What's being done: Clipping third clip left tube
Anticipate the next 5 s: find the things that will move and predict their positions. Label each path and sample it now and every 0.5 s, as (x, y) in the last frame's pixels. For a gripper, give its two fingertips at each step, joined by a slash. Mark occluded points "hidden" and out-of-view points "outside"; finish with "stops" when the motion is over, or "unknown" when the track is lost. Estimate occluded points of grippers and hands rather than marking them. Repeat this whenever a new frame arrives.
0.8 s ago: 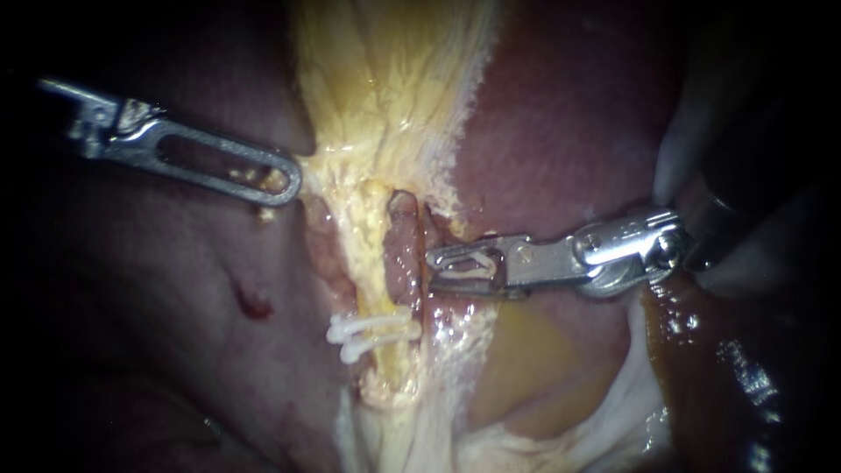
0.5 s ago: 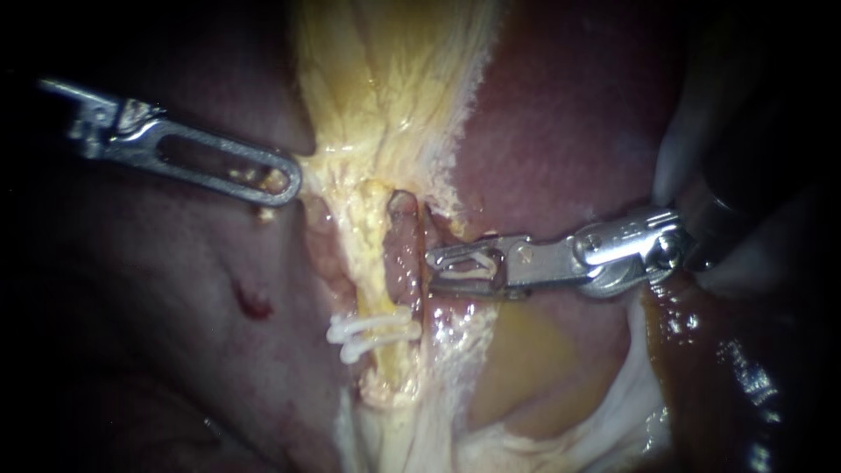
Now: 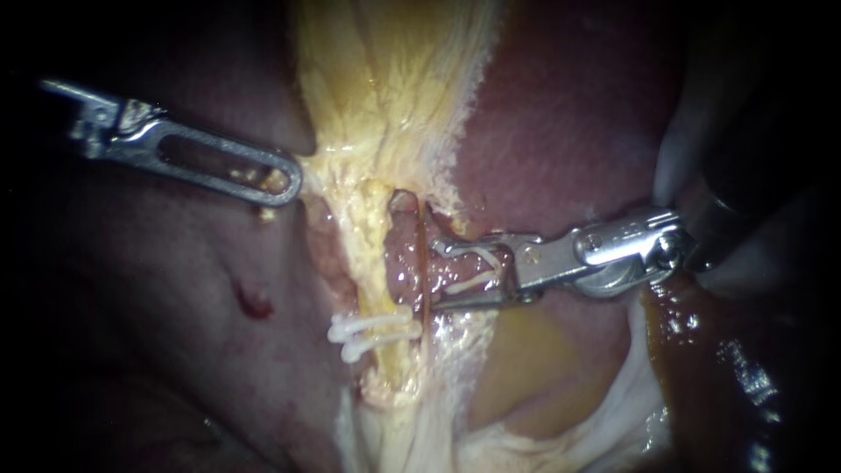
white surgical clip: (472, 268) (496, 269) (492, 281) (478, 294) (465, 293) (453, 287) (430, 290) (400, 299) (370, 307) (361, 303) (358, 295)
right gripper: (432, 244)/(432, 307) (458, 245)/(454, 311) (451, 253)/(447, 327) (433, 266)/(432, 346) (421, 266)/(420, 344) (409, 263)/(410, 337) (385, 267)/(389, 339) (352, 276)/(360, 347) (319, 286)/(332, 356) (309, 279)/(323, 348) (307, 267)/(321, 335)

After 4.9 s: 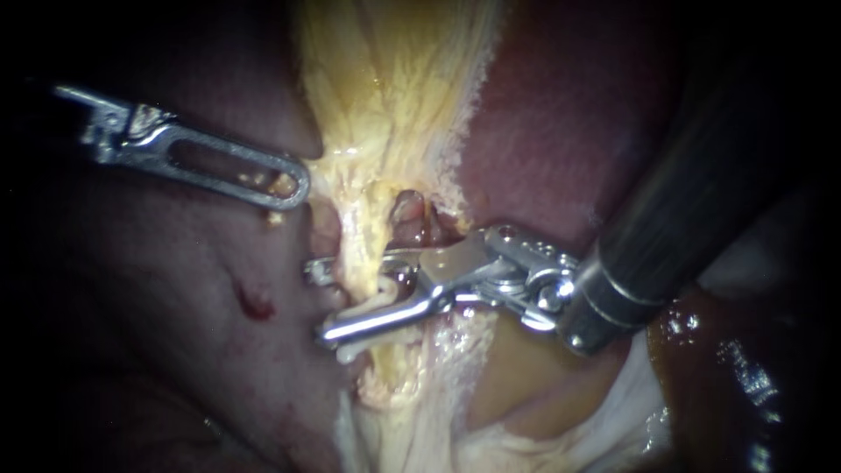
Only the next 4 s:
white surgical clip: (357, 297) (363, 287) (368, 277) (373, 267) (385, 279) (386, 288) (386, 294) stops
pale yellow duct: (363, 284) (370, 281) (377, 279) (384, 276) (393, 279) (390, 282) (391, 285) stops
right gripper: (306, 269)/(321, 338) (311, 260)/(321, 326) (317, 250)/(322, 315) (322, 240)/(323, 304) (332, 252)/(343, 318) (331, 270)/(344, 324) (332, 282)/(344, 323) (334, 291)/(342, 319) (335, 296)/(342, 317)

